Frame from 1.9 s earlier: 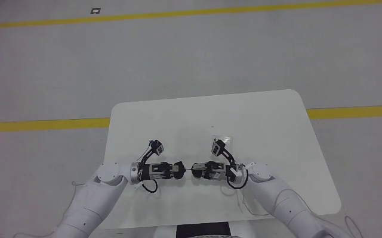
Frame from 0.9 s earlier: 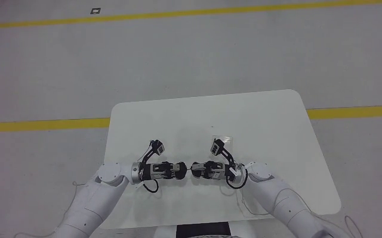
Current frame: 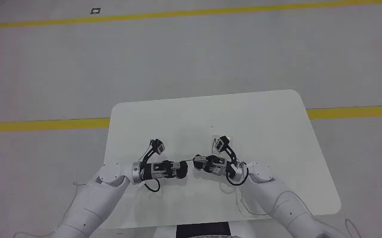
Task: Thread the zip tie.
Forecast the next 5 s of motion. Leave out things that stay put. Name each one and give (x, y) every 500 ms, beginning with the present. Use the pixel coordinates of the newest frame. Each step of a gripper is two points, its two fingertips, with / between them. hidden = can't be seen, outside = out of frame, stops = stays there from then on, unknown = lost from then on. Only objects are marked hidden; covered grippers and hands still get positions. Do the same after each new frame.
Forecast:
black zip tie: (187, 161) (184, 165) (183, 165) (182, 165) (179, 165) (176, 163) (172, 160) (168, 156) (170, 152) stops
robot's left gripper: (187, 169)/(186, 164) (188, 168)/(188, 164) (188, 166)/(188, 164) (188, 166)/(188, 164) (188, 165)/(188, 164) (188, 166)/(188, 165) (184, 157)/(184, 157) (173, 153)/(173, 153) (178, 150)/(178, 150) stops
robot's right gripper: (193, 159)/(193, 159) (191, 164)/(190, 164) (190, 165)/(190, 165) (190, 164)/(190, 164) (189, 163)/(189, 164) (206, 147)/(201, 163) (206, 145)/(205, 158) (202, 159)/(218, 151) (205, 154)/(224, 138) stops

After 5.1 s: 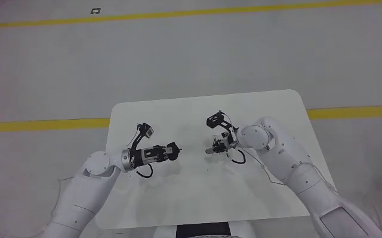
black zip tie: (171, 151) (171, 151) (171, 151) (171, 151) (171, 151) (171, 151) (172, 154) (175, 159) (180, 161) (187, 159) (188, 158)
black zip tie: (217, 147) (217, 147) (217, 147) (218, 147) (219, 145) (219, 142) (217, 141) (213, 140) (209, 141) (203, 140) (202, 140)
robot's left gripper: (179, 149)/(179, 149) (179, 149)/(179, 149) (179, 149)/(179, 149) (179, 149)/(179, 149) (179, 149)/(179, 149) (179, 149)/(179, 149) (179, 149)/(179, 149) (182, 156)/(182, 156) (189, 159)/(189, 159) (195, 156)/(195, 156) (196, 155)/(196, 155)
robot's right gripper: (205, 153)/(225, 138) (214, 148)/(221, 144) (214, 149)/(220, 146) (214, 148)/(220, 145) (218, 145)/(218, 145) (220, 142)/(220, 142) (215, 142)/(216, 142) (213, 139)/(213, 139) (208, 139)/(208, 139) (201, 139)/(201, 139) (201, 138)/(201, 138)

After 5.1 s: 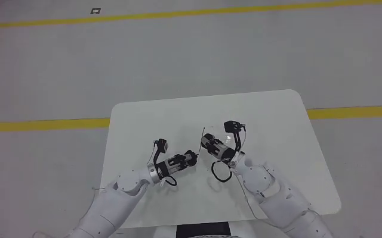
black zip tie: (188, 158) (188, 158) (188, 158) (188, 157) (188, 156) (188, 156) (182, 147) (180, 140) stops
black zip tie: (202, 140) (201, 141) (201, 142) (200, 143) (200, 142) (203, 137) (202, 133) (199, 129) (199, 129) (198, 128) (195, 126)
robot's left gripper: (196, 155)/(196, 155) (196, 155)/(196, 155) (196, 155)/(196, 155) (196, 154)/(196, 154) (195, 152)/(195, 152) (196, 155)/(196, 155) (189, 143)/(189, 143) (186, 136)/(186, 135) stops
robot's right gripper: (201, 138)/(201, 138) (200, 139)/(200, 139) (200, 140)/(200, 140) (200, 141)/(200, 141) (200, 140)/(200, 140) (202, 136)/(202, 136) (202, 132)/(202, 132) (199, 128)/(199, 128) (199, 128)/(199, 128) (199, 128)/(199, 128) (195, 125)/(195, 125)

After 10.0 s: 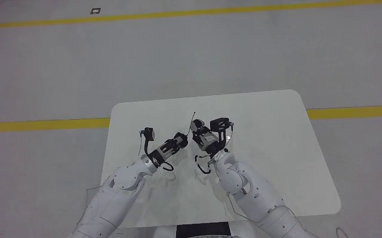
black zip tie: (180, 140) (180, 140) (180, 140) (180, 140) (180, 140) (180, 140) (181, 140) (181, 140) (181, 140) (180, 138) (175, 134)
black zip tie: (191, 123) (191, 123) (191, 124) (190, 124) (190, 124) (191, 126) (191, 128) (191, 129) (190, 131) (189, 130) (184, 126)
robot's right gripper: (191, 122)/(191, 122) (191, 122)/(191, 122) (191, 123)/(191, 123) (190, 123)/(190, 123) (191, 123)/(191, 123) (191, 126)/(191, 125) (191, 128)/(191, 128) (191, 129)/(191, 129) (190, 130)/(190, 130) (186, 131)/(201, 126) (185, 135)/(208, 126)

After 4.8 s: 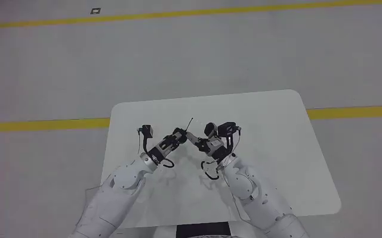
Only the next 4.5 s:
black zip tie: (178, 136) (171, 131) (169, 129) (166, 127) stops
black zip tie: (187, 129) (179, 122) (177, 120) (174, 119) stops
robot's left gripper: (185, 131)/(185, 131) (177, 124)/(177, 124) (175, 124)/(175, 124) stops
robot's right gripper: (185, 135)/(208, 125) (186, 139)/(212, 121) (185, 146)/(209, 121) (183, 147)/(206, 120) (179, 148)/(203, 121) (175, 143)/(195, 122) (173, 136)/(184, 124) (172, 133)/(180, 125) (173, 130)/(178, 125) (177, 126)/(177, 126)

